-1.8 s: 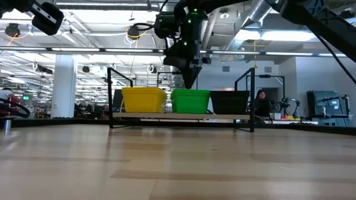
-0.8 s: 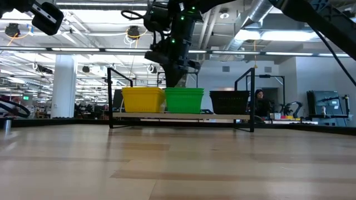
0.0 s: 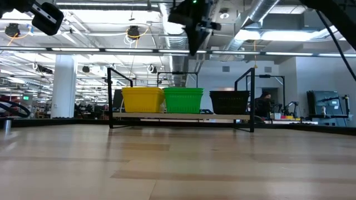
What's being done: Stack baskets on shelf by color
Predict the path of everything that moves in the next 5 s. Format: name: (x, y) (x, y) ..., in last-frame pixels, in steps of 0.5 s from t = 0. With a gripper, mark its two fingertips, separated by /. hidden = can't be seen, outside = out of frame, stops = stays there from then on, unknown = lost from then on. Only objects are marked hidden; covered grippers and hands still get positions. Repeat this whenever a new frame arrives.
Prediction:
right gripper: (191, 55)/(194, 56) (207, 53)/(210, 53) (215, 74)/(217, 76) (217, 91)/(220, 92) (213, 82)/(216, 83) (208, 69)/(211, 71) outside outside outside outside outside

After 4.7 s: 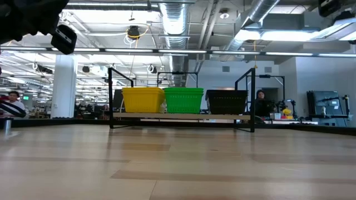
left gripper: (67, 0)/(68, 2) (69, 2)/(70, 5) (71, 5)/(72, 8) (71, 5)/(72, 8) (72, 7)/(73, 10) (69, 13)/(70, 16) (67, 18)/(69, 21) (73, 27)/(75, 30) (82, 37)/(83, 40) stops
right gripper: outside outside outside (313, 11)/(313, 14) (294, 24)/(293, 27) (291, 32)/(290, 35) (292, 37)/(291, 40) (292, 37)/(291, 40) (291, 41)/(291, 44) (291, 46)/(291, 49) (291, 46)/(291, 49)

